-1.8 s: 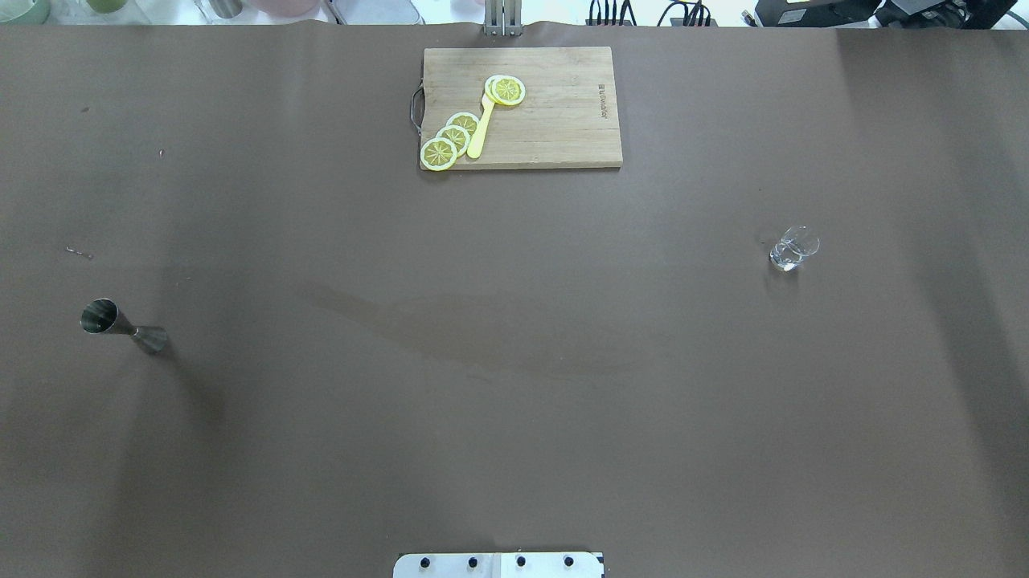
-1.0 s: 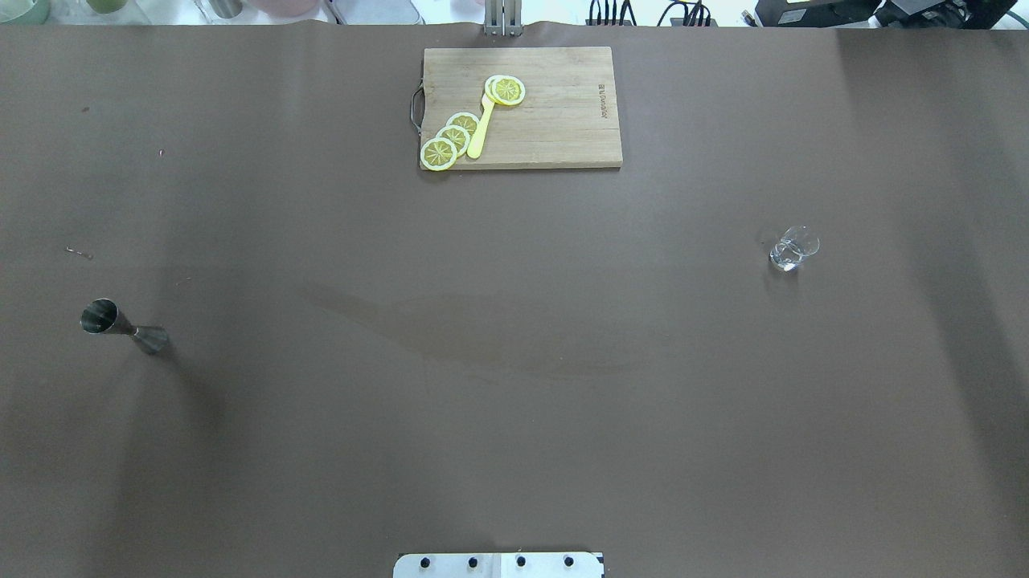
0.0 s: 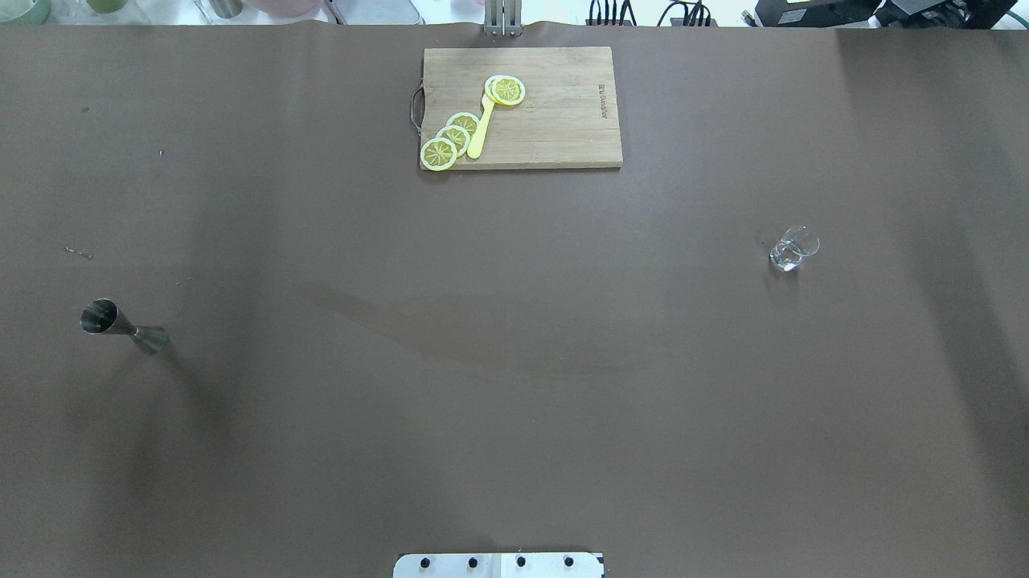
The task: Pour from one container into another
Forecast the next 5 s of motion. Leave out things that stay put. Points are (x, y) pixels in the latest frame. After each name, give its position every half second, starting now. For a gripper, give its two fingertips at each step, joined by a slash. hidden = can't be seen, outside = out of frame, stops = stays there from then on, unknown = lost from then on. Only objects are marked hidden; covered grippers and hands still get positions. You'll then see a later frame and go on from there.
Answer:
robot's left gripper: outside outside outside/(8, 180) outside/(68, 216) outside/(56, 273) outside/(74, 312) (20, 339)/(100, 323) (33, 367)/(113, 352) (46, 395)/(123, 377) (54, 408)/(129, 390) (55, 408)/(128, 390)
robot's right gripper: outside outside outside outside outside outside (1006, 242)/outside (1005, 283)/outside (1003, 305)/outside (977, 303)/(998, 261) (946, 275)/(961, 228)

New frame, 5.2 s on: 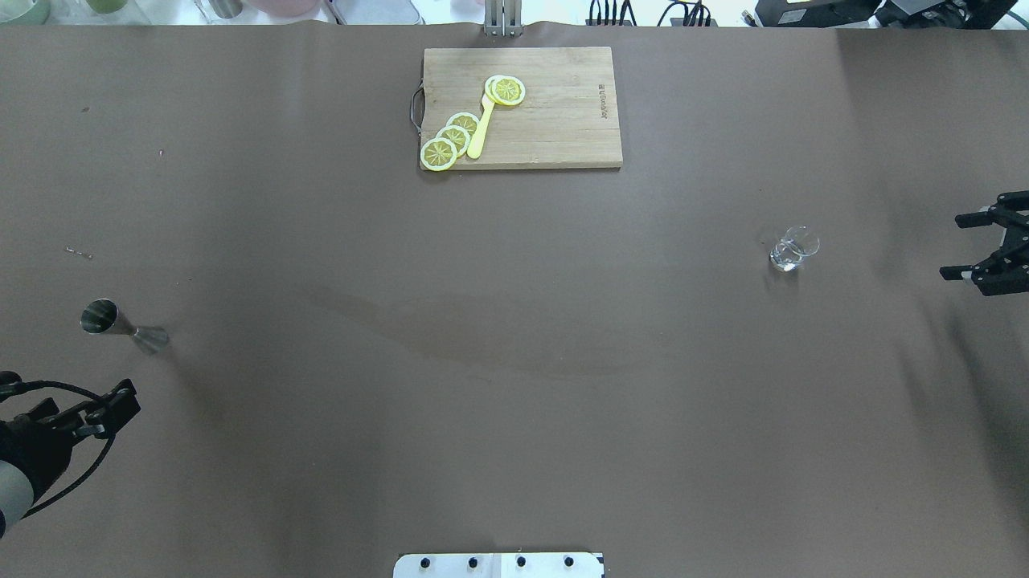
robot's left gripper: (57, 402)/(129, 385) (75, 378)/(145, 365) (77, 367)/(147, 358) (94, 359)/(162, 352) (94, 352)/(161, 346) (102, 348)/(168, 341) (90, 335)/(154, 328) (98, 325)/(156, 317) (101, 317)/(151, 310) (103, 316)/(145, 309) (108, 314)/(142, 308)
robot's right gripper: (941, 271)/(955, 223) (925, 279)/(930, 228) (920, 288)/(916, 234) (905, 293)/(898, 238) (884, 272)/(882, 220) (865, 261)/(870, 212) (841, 266)/(848, 218) (819, 264)/(827, 216) (810, 270)/(818, 222) (805, 263)/(816, 216) (798, 258)/(811, 213)

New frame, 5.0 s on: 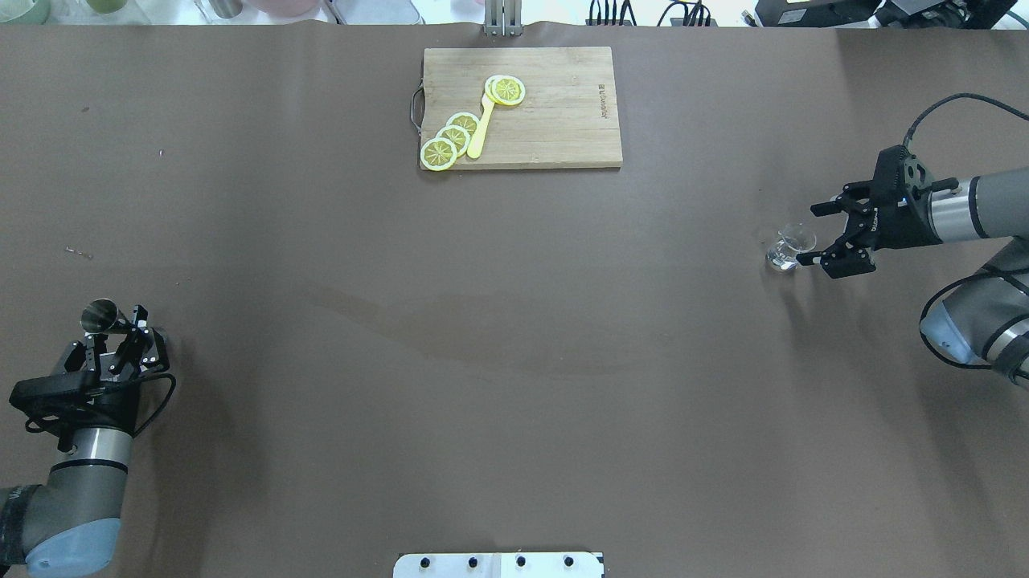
steel jigger: (124, 328) (115, 321) (107, 315) (101, 306) (105, 285) (150, 252) (218, 216) (310, 204) (396, 190) (472, 200) (527, 217)
robot's left gripper: (108, 314)/(142, 308) (119, 311)/(141, 307) (119, 303)/(135, 301) (102, 290)/(117, 288) (108, 268)/(125, 267) (153, 238)/(170, 239) (220, 196)/(237, 199) (311, 189)/(327, 194) (400, 178)/(414, 185) (473, 200)/(485, 210) (535, 219)/(545, 230)
robot's right gripper: (797, 258)/(810, 213) (791, 263)/(804, 218) (789, 266)/(802, 221) (789, 265)/(802, 221) (786, 265)/(801, 221) (776, 270)/(791, 227) (773, 269)/(787, 229) stops

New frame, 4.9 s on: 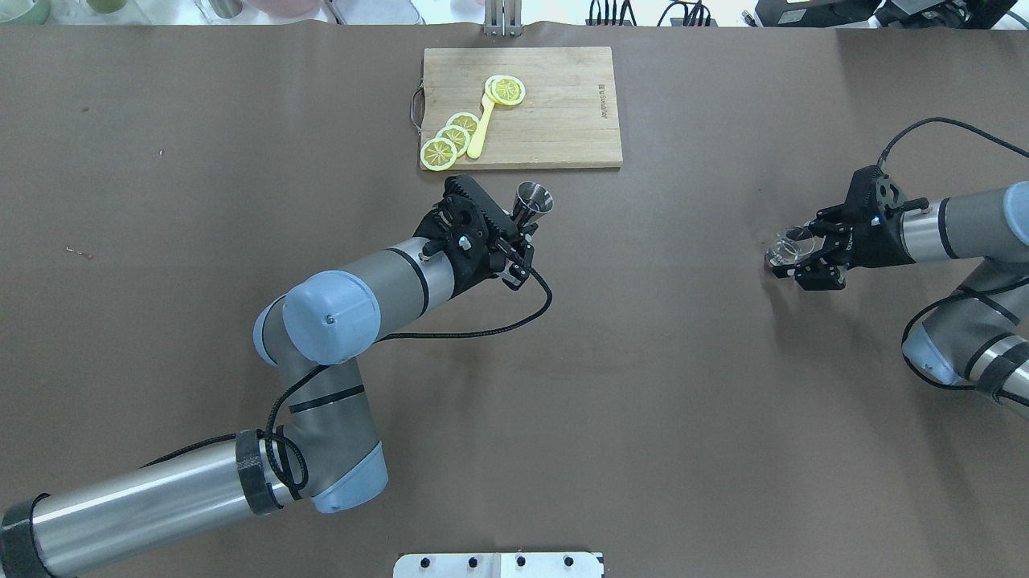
steel jigger: (526, 217) (534, 220) (543, 222) (549, 235) (551, 252) (531, 275) (532, 302) (545, 310) (542, 302) (539, 294) (538, 289)
small clear glass cup: (791, 247) (790, 249) (790, 250) (789, 250) (780, 253) (777, 253) (767, 248) (735, 223) (701, 223) (673, 220) (655, 216)
robot's left gripper: (526, 217)/(536, 228) (559, 220)/(568, 231) (550, 222)/(560, 234) (555, 231)/(565, 242) (564, 250)/(575, 261) (539, 269)/(549, 281) (544, 304)/(553, 316) (557, 306)/(566, 319) (555, 299)/(564, 311) (548, 287)/(557, 300) (548, 284)/(556, 297)
robot's right gripper: (774, 271)/(786, 237) (772, 270)/(783, 239) (772, 270)/(782, 241) (771, 269)/(780, 244) (765, 264)/(773, 241) (763, 265)/(770, 240) (754, 266)/(758, 240) (722, 245)/(719, 215) (688, 245)/(677, 212) (666, 248)/(654, 213) (644, 243)/(636, 205)

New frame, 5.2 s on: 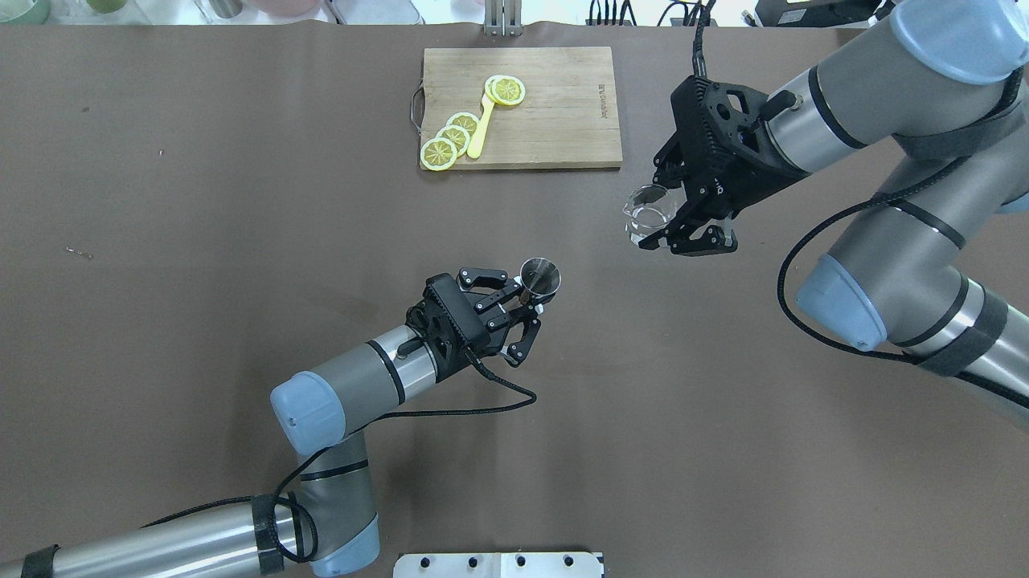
small clear glass cup: (650, 215) (634, 231) (618, 253) (611, 256) (606, 251) (595, 246) (587, 245) (585, 249) (584, 257) (580, 263) (571, 261)
robot's right gripper: (642, 244)/(635, 207) (633, 260)/(624, 221) (622, 281)/(607, 243) (621, 284)/(605, 247) (616, 274)/(600, 237) (602, 270)/(588, 233) (601, 273)/(586, 236) (602, 274)/(588, 237) (606, 283)/(591, 246) (603, 288)/(588, 252) (592, 281)/(579, 246)

